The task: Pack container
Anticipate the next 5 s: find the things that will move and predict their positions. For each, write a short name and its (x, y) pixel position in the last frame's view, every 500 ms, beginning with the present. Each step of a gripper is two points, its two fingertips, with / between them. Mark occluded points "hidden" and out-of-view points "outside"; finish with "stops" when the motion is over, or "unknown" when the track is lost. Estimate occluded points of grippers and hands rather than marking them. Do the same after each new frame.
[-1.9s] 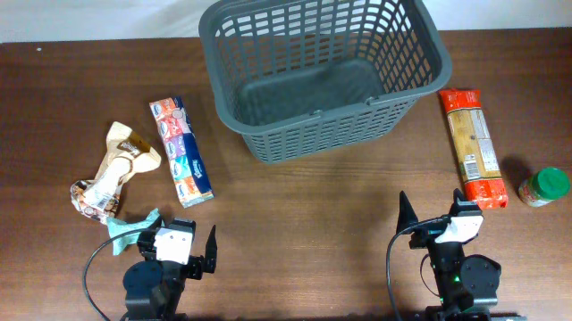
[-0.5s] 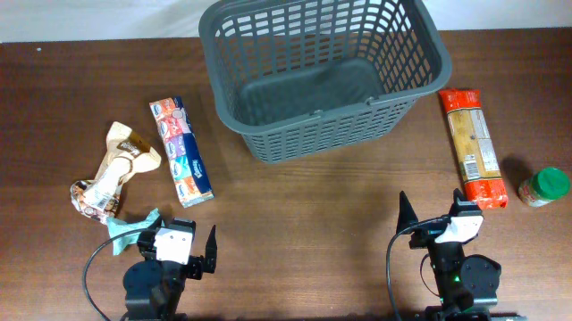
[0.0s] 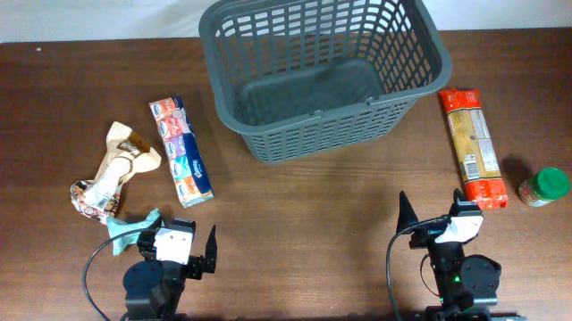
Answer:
robot's left gripper: (166, 219)/(212, 227) (166, 219)/(212, 227) (166, 219)/(212, 227) (165, 199)/(214, 210) (205, 198)/(246, 227) (190, 219)/(233, 230) (193, 207)/(238, 223) (264, 185)/(309, 209) (291, 198)/(335, 219) (304, 208)/(338, 226) (286, 183)/(286, 183)
robot's right gripper: (404, 194)/(450, 191) (404, 194)/(450, 191) (404, 194)/(450, 191) (404, 193)/(450, 190) (400, 215)/(446, 206) (438, 197)/(497, 194) (446, 126)/(510, 120) (442, 90)/(505, 84) (425, 46)/(483, 38) (401, 35)/(422, 34) (433, 37)/(433, 37)

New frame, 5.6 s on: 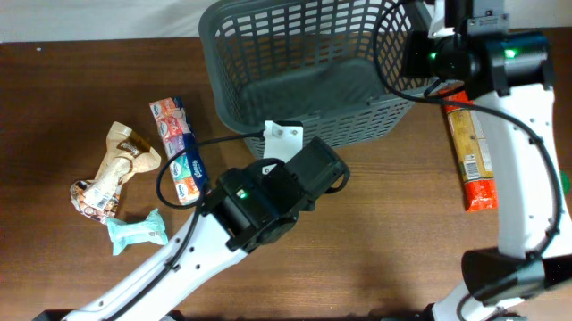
robot's left gripper: (285, 173)/(285, 173) (281, 161)/(281, 161) (281, 148)/(281, 148) (268, 140)/(268, 140) (258, 133)/(259, 133) (257, 133)/(257, 133) (254, 129)/(254, 129) (253, 129)/(253, 129) (255, 131)/(255, 131) (132, 128)/(137, 126) outside/(50, 128)
robot's right gripper: (412, 59)/(412, 59) (410, 78)/(410, 78) (414, 84)/(414, 84) (414, 85)/(414, 85) (415, 88)/(415, 88) (414, 90)/(414, 90) (413, 93)/(413, 93) (415, 86)/(415, 86) (444, 49)/(444, 49) outside (565, 106)/outside

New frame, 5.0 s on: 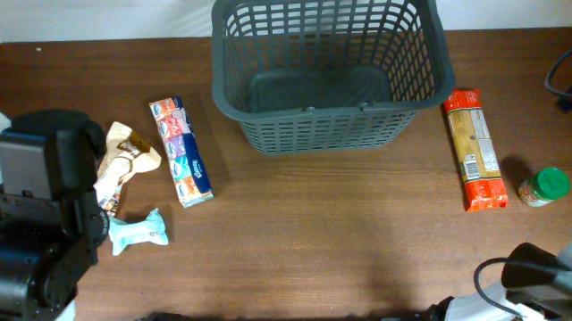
orange spaghetti packet: (474, 149) (474, 149) (474, 149) (474, 149) (474, 149) (474, 149) (475, 146) (494, 116) (563, 27) (395, 16) (361, 36)
robot's left gripper: outside/(49, 129) (4, 194)/(69, 145) (9, 193)/(74, 145) stops
robot's right gripper: (560, 108)/outside (525, 117)/outside (498, 129)/(544, 142) (470, 142)/(513, 145) (467, 147)/(508, 148) (456, 157)/(494, 158) (464, 162)/(481, 163) (491, 122)/(494, 122) outside outside (356, 30)/(359, 30)

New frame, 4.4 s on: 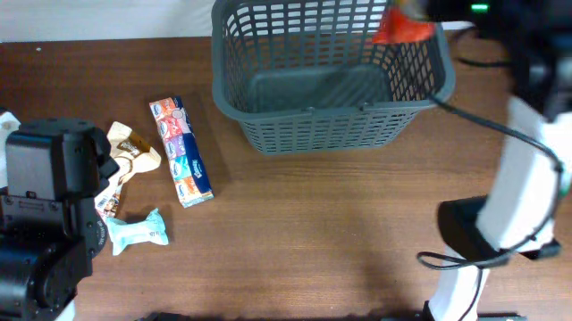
orange spaghetti packet: (404, 12) (361, 32) (359, 52) (351, 74) (342, 97) stops
robot's right gripper: outside (358, 21)/(360, 21) (354, 49)/(357, 49) (347, 59)/(364, 58) (349, 54)/(371, 53) outside/(522, 7) outside (570, 151)/outside (549, 156)/outside (550, 165)/outside (536, 168)/(566, 204)

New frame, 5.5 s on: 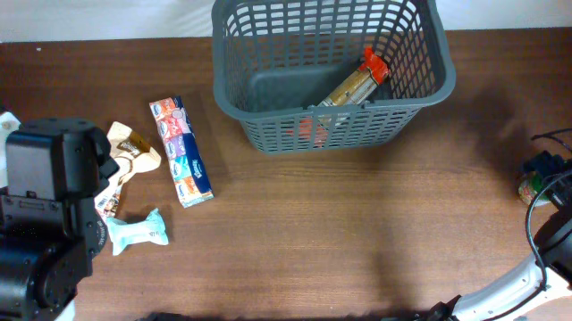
green-lidded jar: (543, 187) (542, 188) (542, 188) (544, 189) (550, 185) hidden hidden hidden hidden (352, 97) (349, 99)
robot's right gripper: (520, 180)/(549, 215) (514, 184)/(543, 217) (515, 182)/(544, 215) (520, 188)/(538, 209) (536, 174)/(556, 196) (569, 123)/outside outside/(524, 7) outside/(391, 2) (343, 41)/(369, 48) (343, 87)/(368, 92) (338, 86)/(377, 94)

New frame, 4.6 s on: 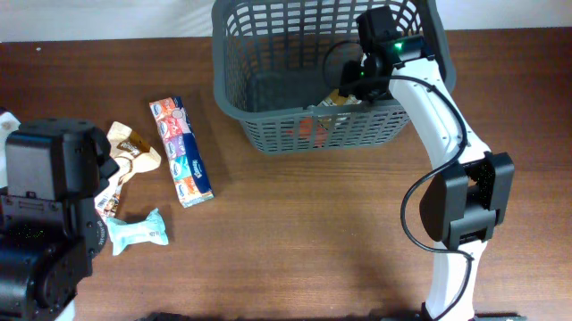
green-lidded jar: (352, 97) (349, 99) (349, 106) (347, 112) stops
robot's left gripper: (9, 193)/(74, 145) (9, 193)/(74, 145) (9, 193)/(74, 145) (9, 193)/(74, 145) (22, 191)/(86, 144) (43, 187)/(105, 144) (79, 144)/(127, 106) (132, 135)/(179, 124) (155, 141)/(195, 135) (163, 146)/(198, 140) (177, 147)/(181, 146)
robot's right gripper: (343, 89)/(368, 95) (339, 86)/(379, 95) (347, 40)/(388, 52) outside/(540, 11) outside (536, 121)/outside stops

